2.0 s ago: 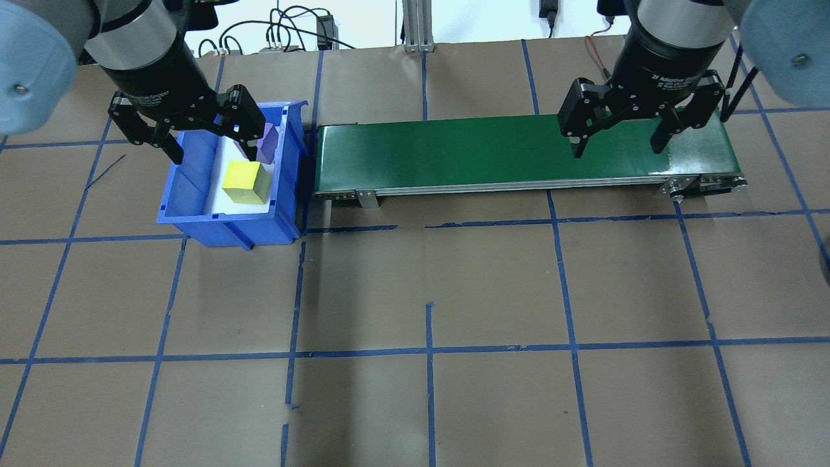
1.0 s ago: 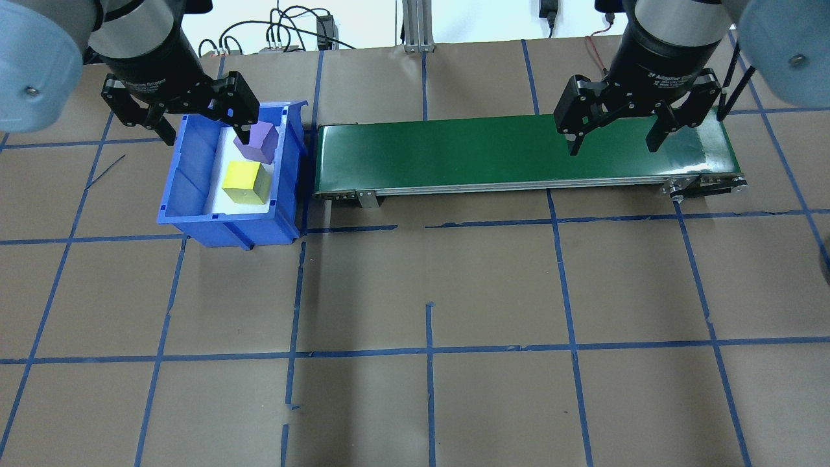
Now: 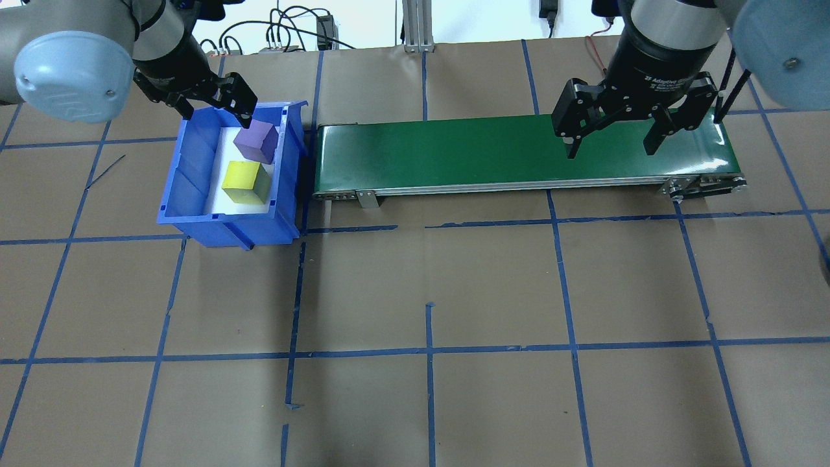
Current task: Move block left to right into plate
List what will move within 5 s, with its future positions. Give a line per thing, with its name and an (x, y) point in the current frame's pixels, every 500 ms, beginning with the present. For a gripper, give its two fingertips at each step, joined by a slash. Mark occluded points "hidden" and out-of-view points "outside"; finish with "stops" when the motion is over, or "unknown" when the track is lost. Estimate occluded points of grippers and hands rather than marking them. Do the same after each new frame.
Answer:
yellow block: (245, 183) (245, 183) (245, 183) (245, 183) (245, 183) (241, 174) (239, 146) (272, 109) (328, 124) (339, 133) (357, 142)
robot's left gripper: (194, 115)/(246, 124) (199, 125)/(245, 137) (198, 138)/(243, 148) (211, 155)/(253, 164) (222, 167)/(261, 176) (239, 177)/(254, 180) (220, 132)/(237, 136) (254, 101)/(274, 101) (317, 116)/(336, 114) (317, 124)/(359, 121) (314, 126)/(360, 121)

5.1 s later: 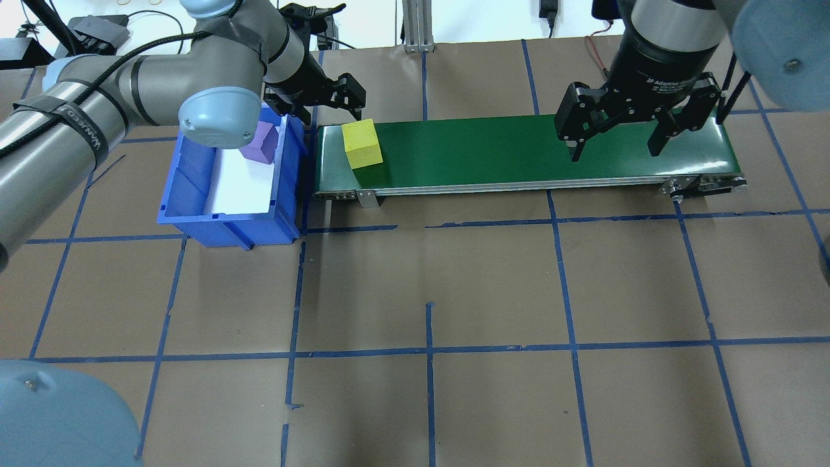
yellow block: (362, 144) (377, 143) (389, 143) (404, 142) (426, 141) (444, 141) (462, 140) (480, 138) (498, 137) (515, 137) (532, 136)
purple block: (257, 140) (257, 140) (257, 140) (257, 140) (257, 140) (257, 140) (257, 140) (257, 140) (257, 141) (257, 141) (252, 124)
robot's left gripper: (313, 122)/(359, 117) (278, 92)/(329, 86) (223, 79)/(271, 79) (214, 80)/(256, 90) (225, 87)/(258, 105) (227, 114)/(259, 132) (226, 117)/(258, 134) (230, 129)/(263, 143) (236, 135)/(269, 149) (244, 140)/(265, 148) (241, 128)/(258, 135)
robot's right gripper: (574, 155)/(648, 151) (594, 149)/(669, 145) (611, 145)/(686, 144) (617, 124)/(682, 122) (611, 109)/(663, 109) (649, 106)/(696, 107) (672, 120)/(716, 118) (679, 122)/(724, 118) (680, 129)/(723, 120) (683, 131)/(724, 119) (684, 122)/(726, 110)

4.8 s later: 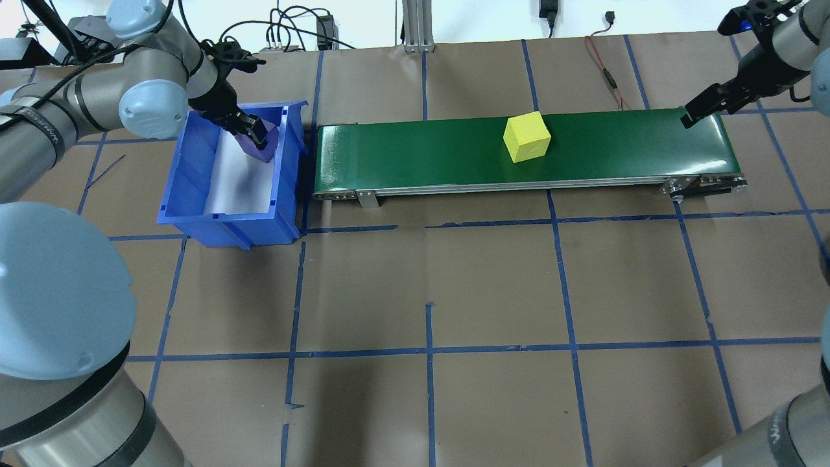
yellow block: (527, 136) (542, 136) (561, 135) (579, 134) (596, 134) (614, 133) (632, 133) (648, 132) (664, 132) (703, 130) (802, 166)
purple block: (257, 139) (243, 99) (291, 74) (329, 108) (352, 147) (369, 160) (388, 159) (403, 158) (422, 157) (440, 156) (458, 156)
robot's left gripper: (246, 138)/(262, 145) (226, 97)/(246, 104) (269, 73)/(294, 78) (323, 107)/(347, 110) (323, 131)/(365, 137) (316, 116)/(362, 122) (254, 91)/(311, 98) (199, 122)/(262, 127) (172, 138)/(236, 144) (170, 143)/(236, 145) (171, 146)/(238, 143)
robot's right gripper: (684, 124)/(726, 111) (682, 122)/(723, 110) (678, 123)/(718, 112) (678, 119)/(719, 107) (668, 111)/(708, 106) (651, 105)/(689, 106) (645, 107)/(681, 110) (642, 114)/(678, 117) (650, 131)/(669, 132) (682, 136)/(694, 135) (811, 164)/(826, 164)

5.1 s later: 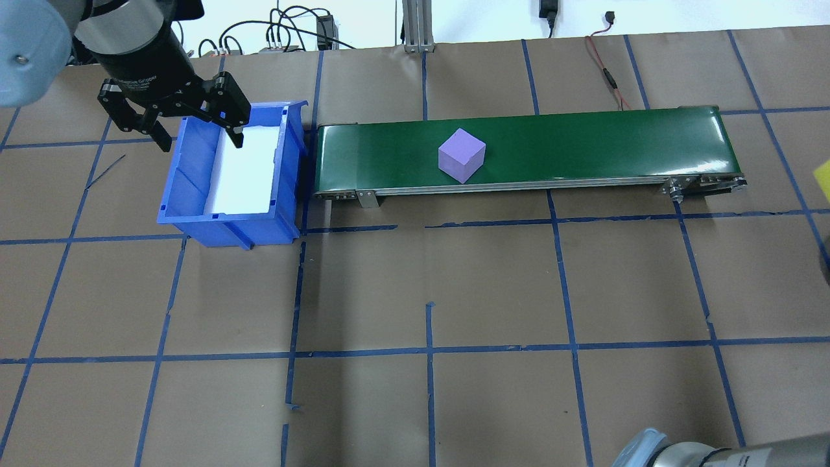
purple block: (462, 156) (479, 154) (492, 153) (509, 153) (533, 152) (546, 151) (561, 150) (584, 149) (603, 149) (621, 148) (640, 150)
robot's right gripper: outside outside outside outside outside outside (731, 146)/(781, 161) (667, 100)/(709, 126) (632, 100)/(671, 126) (624, 115)/(662, 141) (625, 134)/(651, 150)

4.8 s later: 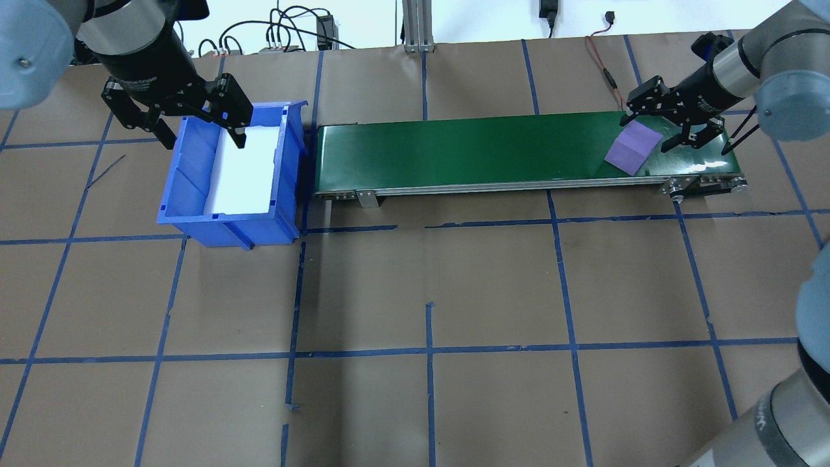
purple block: (633, 148) (652, 152) (717, 156) (781, 158) hidden hidden hidden hidden hidden hidden hidden
robot's right gripper: (622, 124)/(660, 148) (634, 148)/(647, 155) (673, 154)/(688, 157) (803, 174)/(820, 173) outside outside outside (828, 214)/outside (720, 160)/(788, 153) (599, 138)/(670, 132) (556, 153)/(630, 145)

